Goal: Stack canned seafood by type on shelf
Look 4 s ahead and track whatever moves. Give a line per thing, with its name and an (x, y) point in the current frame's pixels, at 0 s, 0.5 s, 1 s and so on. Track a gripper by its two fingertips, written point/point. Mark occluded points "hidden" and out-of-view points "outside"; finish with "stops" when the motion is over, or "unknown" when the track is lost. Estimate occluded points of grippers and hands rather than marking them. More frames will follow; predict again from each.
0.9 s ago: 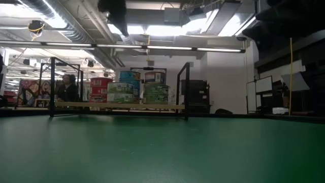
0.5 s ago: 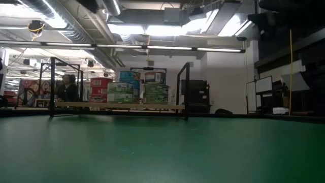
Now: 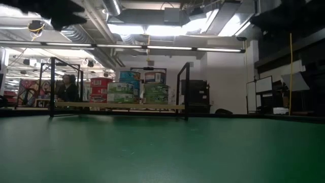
robot's left gripper: (87, 19)/(85, 9) (85, 38)/(82, 30) (89, 46)/(85, 38) (88, 46)/(80, 41) stops
robot's right gripper: (250, 17)/(249, 18) (258, 36)/(257, 36) (260, 52)/(259, 52) (262, 59)/(262, 60) stops

